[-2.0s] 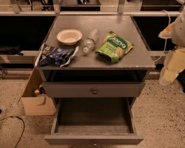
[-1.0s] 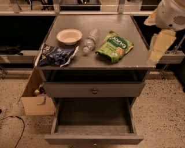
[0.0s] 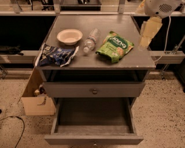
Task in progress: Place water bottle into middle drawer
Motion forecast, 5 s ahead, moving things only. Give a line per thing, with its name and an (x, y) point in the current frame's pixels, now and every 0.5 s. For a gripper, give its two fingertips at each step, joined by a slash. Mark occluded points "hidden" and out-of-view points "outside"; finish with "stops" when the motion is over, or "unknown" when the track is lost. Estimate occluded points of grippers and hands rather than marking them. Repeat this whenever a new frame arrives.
robot gripper with yellow fingers: (142, 49)/(136, 12) (136, 41)/(132, 6) (130, 31)/(127, 0) (120, 32)/(113, 0) (112, 35)/(103, 4) (108, 38)/(98, 9) (109, 39)/(97, 10) (109, 39)/(96, 10) (108, 38)/(95, 10) (105, 37)/(90, 11) (103, 38)/(86, 12)

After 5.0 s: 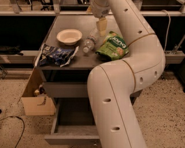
clear plastic water bottle: (91, 40) (91, 40) (91, 40) (91, 40) (91, 40) (90, 40) (87, 39) (86, 38) (86, 38) (90, 33) (97, 27)
green chip bag: (115, 47) (115, 47) (115, 47) (114, 48) (113, 48) (110, 47) (104, 44) (103, 44) (103, 44) (105, 44) (105, 44)
robot gripper with yellow fingers: (103, 38)/(86, 12) (103, 40)/(86, 14) (103, 44)/(87, 18) (104, 47)/(86, 22) (103, 48)/(86, 25) (101, 47)/(86, 28) (95, 41)/(86, 33) (93, 40)/(86, 33) (93, 40)/(86, 33) (96, 36)/(89, 28) (102, 30)/(97, 20)

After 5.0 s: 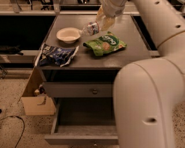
clear plastic water bottle: (97, 27) (104, 17) hidden hidden hidden (96, 9) (92, 35) (98, 45) (104, 54) (102, 72) (106, 81)
robot gripper with yellow fingers: (102, 30)/(97, 20) (109, 22)/(104, 10) outside outside outside (100, 17)/(100, 5) (95, 48)/(97, 22) (100, 58)/(103, 32) (105, 67)/(109, 41) (102, 84)/(106, 61) (105, 92)/(109, 71)

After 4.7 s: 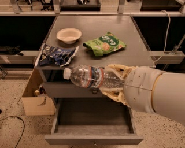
clear plastic water bottle: (102, 79) (108, 83) (114, 86) (114, 85) (114, 82) (117, 86) (118, 90) (120, 93) (126, 92) (120, 94) (118, 94)
robot gripper with yellow fingers: (101, 89)/(105, 68) (107, 93)/(111, 73) (113, 96)/(117, 77) (113, 94)/(117, 76) (114, 92)/(118, 74) (116, 94)/(120, 78) (118, 98)/(121, 83) (120, 100)/(124, 85) (127, 99)/(131, 85) (120, 100)/(125, 87) (118, 100)/(122, 88)

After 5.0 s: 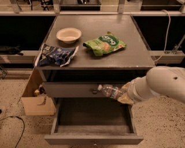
clear plastic water bottle: (118, 94) (115, 97) (111, 103) (109, 109) (108, 109) (106, 112) (105, 115) (104, 117) (103, 120) (103, 121) (101, 118)
robot gripper with yellow fingers: (118, 100)/(122, 88) (115, 103)/(119, 91) (112, 109)/(116, 97) (110, 114)/(113, 103) (108, 114)/(112, 103) (107, 117)/(110, 107) (106, 119)/(109, 110) (105, 121)/(109, 113) (104, 124)/(107, 115) (104, 125)/(107, 116) (103, 122)/(106, 114)

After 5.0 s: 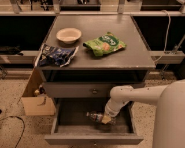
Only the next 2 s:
robot gripper with yellow fingers: (103, 122)/(106, 114) (103, 122)/(106, 114) (103, 124)/(106, 113) (103, 126)/(106, 112) (103, 131)/(107, 108)

